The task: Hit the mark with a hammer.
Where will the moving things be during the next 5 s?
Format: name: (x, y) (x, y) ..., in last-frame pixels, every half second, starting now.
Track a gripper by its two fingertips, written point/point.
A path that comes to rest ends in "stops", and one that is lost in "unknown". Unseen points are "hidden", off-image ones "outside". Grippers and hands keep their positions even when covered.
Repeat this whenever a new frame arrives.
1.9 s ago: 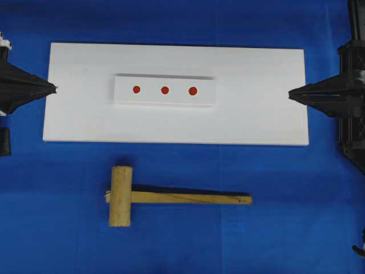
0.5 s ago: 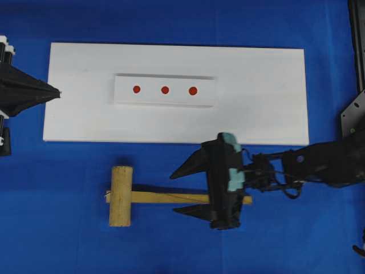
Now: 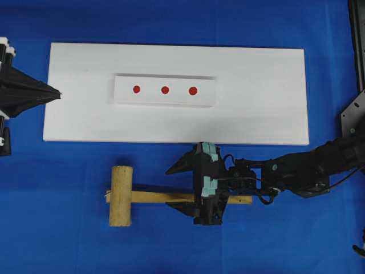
wooden mallet: (179, 196) (179, 196) (178, 198) (182, 182) (189, 153) (194, 117) (192, 86) (189, 82) (188, 85) stops
left gripper: (61, 92)/(61, 97) (61, 92)/(61, 97) (61, 93)/(61, 98) (61, 93)/(61, 99) (61, 94)/(61, 99) (61, 94)/(61, 100) (61, 94)/(61, 100) (61, 93)/(61, 99) (70, 86)/(71, 98) (84, 74)/(87, 98) (99, 62)/(104, 97)
right gripper: (165, 173)/(166, 203) (160, 180)/(160, 206) (158, 188)/(157, 206) (160, 174)/(160, 187) (165, 145)/(164, 157) (168, 110)/(168, 123) (165, 78)/(166, 93) (161, 73)/(164, 88) (160, 75)/(164, 90) stops

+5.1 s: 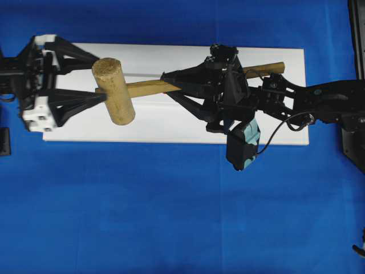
wooden mallet: (189, 87) (188, 87) (188, 86) (186, 86) (179, 84) (178, 92) (178, 96) (178, 96) (178, 97) (190, 96) (215, 90)
left gripper: (101, 60)/(107, 97) (111, 62)/(115, 94) (120, 64)/(123, 90) (127, 66)/(129, 88) (126, 67)/(128, 93) (127, 75)/(127, 101) (128, 80)/(127, 106) (128, 80)/(128, 107) (128, 80)/(127, 112) (117, 76)/(116, 115) (95, 71)/(95, 112)
right gripper: (161, 78)/(164, 92) (162, 74)/(165, 92) (163, 70)/(166, 93) (165, 69)/(168, 97) (170, 78)/(172, 113) (171, 81)/(171, 114) (171, 87)/(171, 110) (170, 92)/(171, 103) (171, 92)/(171, 102) (185, 91)/(185, 100) (208, 85)/(207, 95)

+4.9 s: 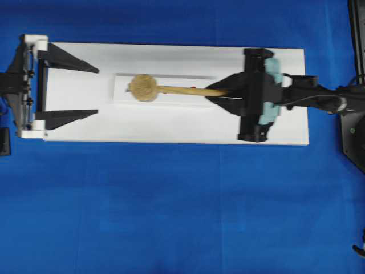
wooden mallet: (212, 92) (223, 83) (226, 77) (198, 82) (189, 85) (193, 85) (217, 77) (225, 84) (227, 85) (250, 81) (253, 93)
left gripper: (99, 71)/(98, 111) (86, 73)/(85, 113) (76, 74)/(75, 114) stops
right gripper: (206, 87)/(205, 97) (215, 78)/(213, 88) (218, 72)/(215, 82) (193, 78)/(191, 87) (185, 82)/(182, 91) (188, 83)/(185, 92) (210, 75)/(207, 85) (219, 82)/(215, 92) (221, 83)/(217, 92) (243, 79)/(238, 89) (248, 92)/(243, 102)

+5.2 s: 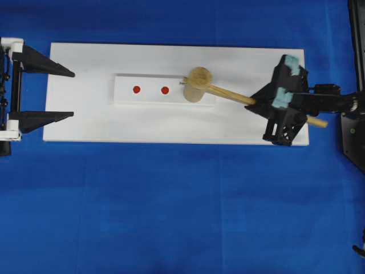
wooden mallet: (254, 99) (255, 91) (246, 93) (205, 103) (182, 106) (182, 106) (182, 105) (182, 106) (182, 108) (181, 111) (184, 103)
left gripper: (75, 75)/(74, 114) (74, 75)/(73, 114) (74, 74)/(73, 113) (74, 74)/(73, 113) (75, 74)/(74, 113) (97, 78)/(97, 114) (126, 79)/(127, 111) (132, 83)/(133, 108) (133, 87)/(133, 110) (130, 87)/(132, 109) (124, 83)/(131, 95)
right gripper: (250, 97)/(245, 107) (247, 89)/(242, 99) (237, 92)/(233, 102) (198, 102)/(194, 112) (177, 103)/(173, 114) (177, 104)/(173, 115) (177, 103)/(173, 114) (177, 104)/(173, 115) (176, 108)/(173, 119) (196, 94)/(191, 124) (197, 89)/(193, 121)

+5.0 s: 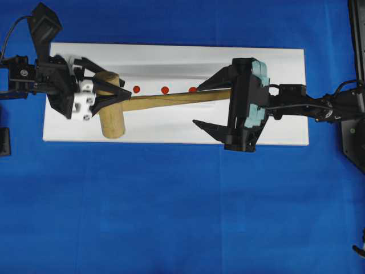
wooden mallet: (184, 103) (184, 107) (185, 112) (185, 115) (189, 115) (206, 114) (229, 111) (224, 133) (219, 155) (204, 168) (188, 180)
left gripper: (124, 83)/(131, 95) (124, 89)/(132, 99) (124, 95)/(132, 103) (123, 100)/(132, 105) (121, 99)/(129, 105) (108, 95)/(115, 105) (79, 83)/(82, 107) (75, 75)/(77, 104) (71, 68)/(73, 101) stops
right gripper: (197, 89)/(193, 121) (186, 94)/(184, 119) (175, 100)/(176, 118) (167, 104)/(169, 116) (170, 103)/(173, 116) (188, 104)/(190, 117) (209, 102)/(210, 115) (207, 125)/(207, 138) (204, 147)/(205, 161) (194, 160)/(194, 174) (182, 171)/(182, 186)

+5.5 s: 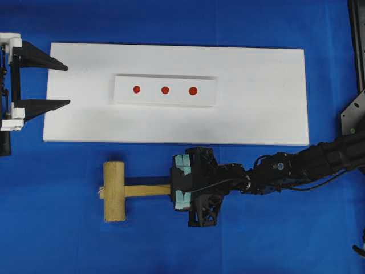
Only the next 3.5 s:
left gripper: (68, 68)/(70, 102) (68, 68)/(70, 102) (67, 68)/(69, 102) (62, 69)/(64, 103) (56, 70)/(57, 105) (50, 72)/(51, 107) stops
right gripper: (171, 182)/(171, 197) (177, 165)/(178, 196) (209, 98)/(205, 132) (245, 82)/(240, 115) (276, 82)/(272, 114) (295, 81)/(291, 113) stops

